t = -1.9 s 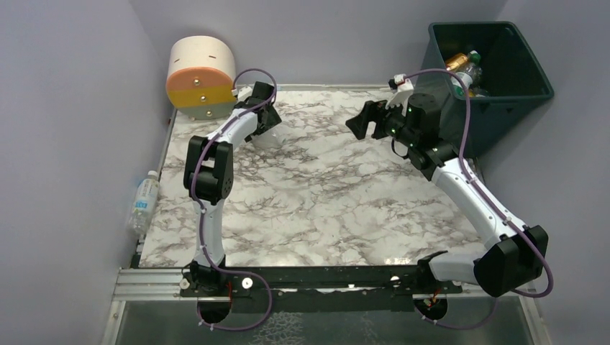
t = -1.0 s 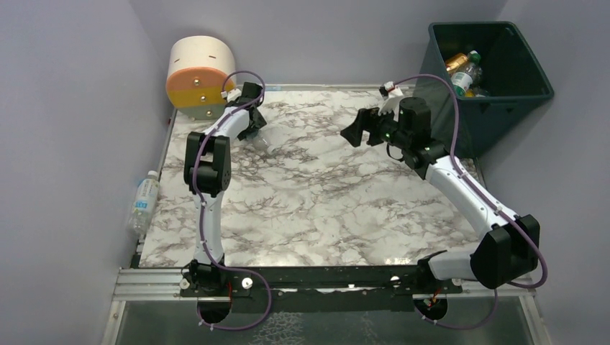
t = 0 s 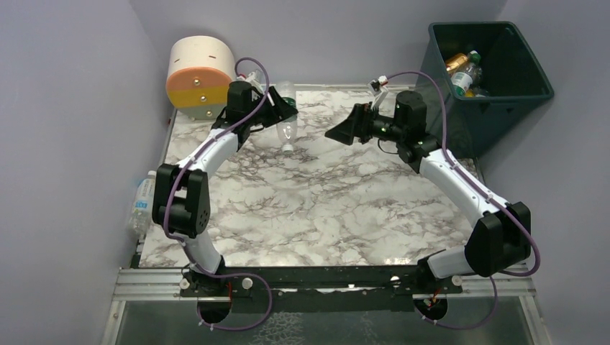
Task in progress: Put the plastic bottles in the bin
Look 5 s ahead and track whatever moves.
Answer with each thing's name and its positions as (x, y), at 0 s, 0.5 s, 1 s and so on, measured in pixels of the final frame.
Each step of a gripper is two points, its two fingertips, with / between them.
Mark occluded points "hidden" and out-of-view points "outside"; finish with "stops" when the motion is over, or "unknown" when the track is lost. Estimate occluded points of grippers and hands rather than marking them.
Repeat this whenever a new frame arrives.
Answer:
clear bottle with green label: (287, 114) (313, 112) (321, 129) (323, 128) (325, 119) (322, 120) (316, 125) (312, 133) stops
left gripper: (290, 120)/(296, 111) (307, 131)/(320, 118) (318, 144)/(334, 131) (320, 147)/(335, 133) (322, 139)/(337, 125) (318, 141)/(333, 127) (311, 149)/(326, 134) (307, 156)/(323, 141) (308, 160)/(324, 144) (308, 161)/(325, 144) (308, 162)/(322, 140)
right gripper: (325, 134)/(348, 145) (325, 118)/(349, 131) (329, 105)/(353, 120) (333, 112)/(356, 127) (337, 115)/(359, 129) (338, 113)/(360, 129) (335, 111)/(359, 127) (326, 109)/(349, 123) (311, 109)/(334, 120) stops

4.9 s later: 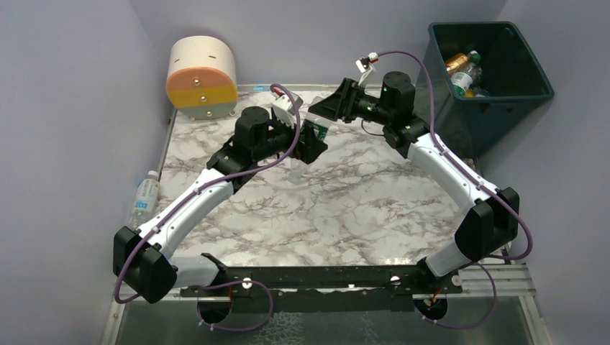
clear bottle with green label: (313, 134) (315, 129) (362, 84) (411, 48) (442, 30) (462, 23) (473, 30) (460, 41) (455, 74) stops
left gripper: (309, 163)/(326, 145) (306, 156)/(306, 118) (300, 152)/(296, 114) (297, 152)/(294, 114) (296, 152)/(294, 114) (296, 153)/(294, 115) (296, 155)/(296, 116) (295, 156)/(296, 117) (292, 155)/(293, 116) (258, 142)/(245, 108) (232, 147)/(189, 123)
right gripper: (310, 109)/(332, 120) (313, 100)/(333, 113) (367, 56)/(383, 73) (421, 21)/(429, 44) (452, 10)/(454, 32) (472, 9)/(469, 29) (480, 14)/(477, 36) (464, 26)/(473, 44) (452, 32)/(467, 51) (425, 30)/(431, 61) (353, 86)/(365, 106)

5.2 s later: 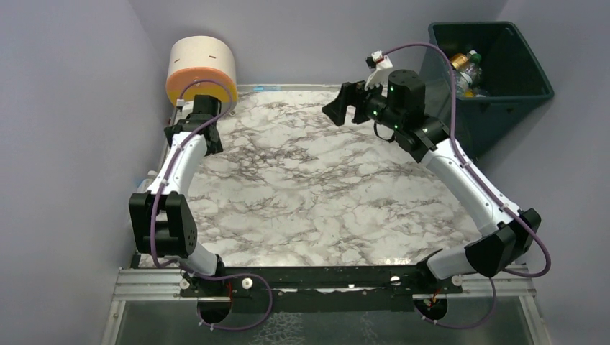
left gripper: (221, 150)/(166, 130) (202, 171)/(152, 154) (191, 175)/(140, 159) (182, 181)/(138, 169) (176, 187)/(136, 177) (176, 185)/(137, 177) (177, 183)/(138, 176) (186, 177)/(147, 172) (195, 171)/(155, 168) (195, 170)/(152, 165) (184, 175)/(132, 162)
right gripper: (323, 109)/(338, 125) (324, 130)/(344, 145) (325, 137)/(347, 153) (324, 139)/(346, 155) (324, 140)/(346, 156) (325, 141)/(347, 157) stops

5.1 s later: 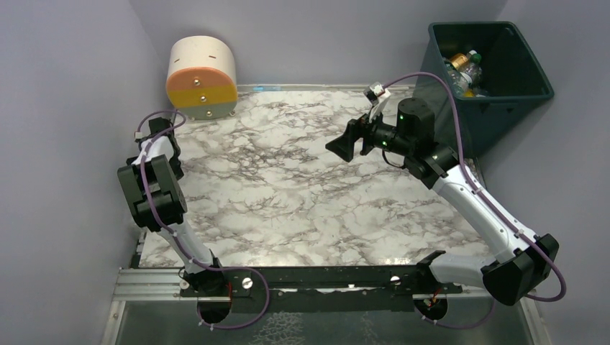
clear bottle with blue label: hidden hidden hidden hidden (229, 166) (287, 162) (315, 166) (324, 173) stops
left gripper: (182, 175)/(129, 162) (175, 179)/(135, 173) (173, 178)/(142, 176) (187, 176)/(159, 173) (230, 159)/(206, 161) (298, 154)/(275, 157) (325, 156)/(311, 146) (333, 160)/(333, 131) (320, 152)/(317, 119) (283, 148)/(274, 116) (277, 145)/(266, 111)
right gripper: (326, 146)/(348, 162) (326, 146)/(348, 162) (326, 146)/(348, 162) (325, 146)/(347, 162) (323, 147)/(345, 162) (326, 150)/(343, 163) (331, 151)/(345, 164) (336, 152)/(348, 166) (321, 150)/(333, 162) (318, 144)/(333, 154) (320, 150)/(337, 157)

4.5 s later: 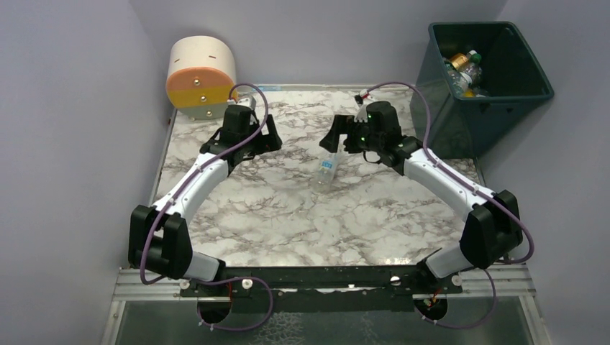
clear bottle with blue label: (325, 173) (325, 173) (325, 173) (326, 173) (328, 168) (327, 127) (364, 77) (427, 44) (481, 35) (485, 37) (485, 48)
left gripper: (279, 148)/(271, 115) (276, 144)/(265, 111) (273, 141)/(260, 106) (272, 139)/(256, 103) (272, 141)/(257, 105) (272, 144)/(258, 108) stops
right gripper: (320, 143)/(335, 152) (320, 151)/(337, 157) (319, 159)/(339, 161) (319, 164)/(339, 164) (320, 162)/(337, 161) (318, 125)/(334, 128) (354, 77)/(370, 86) (418, 39)/(433, 54) (475, 22)/(488, 42) (479, 28)/(493, 46) (476, 33)/(491, 53)

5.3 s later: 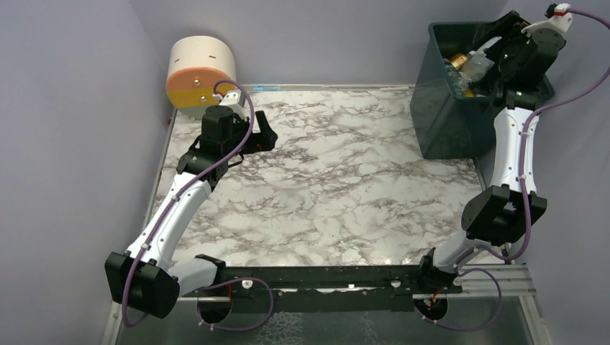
clear bottle with green label: (454, 76) (454, 77) (449, 79) (425, 79) (407, 71) (394, 65) stops
clear bottle with blue label: (484, 62) (491, 80) (488, 80) (475, 78) (437, 63) (406, 51) stops
dark green bin: (478, 86) (478, 86) (474, 85) (454, 82) (430, 77) (411, 73) stops
left gripper: (273, 148)/(260, 112) (273, 148)/(260, 111) (272, 148)/(260, 112) (267, 152)/(256, 119) (267, 152)/(256, 120) (266, 151)/(252, 122) (260, 141)/(231, 127) (255, 131)/(209, 131) (246, 140)/(203, 146) (247, 144)/(205, 148) (248, 153)/(207, 155)
right gripper: (475, 33)/(490, 57) (467, 41)/(482, 65) (444, 60)/(463, 86) (403, 85)/(425, 108) (404, 62)/(423, 81) (406, 48)/(422, 66) (416, 74)/(424, 96) (425, 100)/(426, 127) (400, 170)/(416, 189) (398, 172)/(411, 191) (394, 166)/(408, 183)

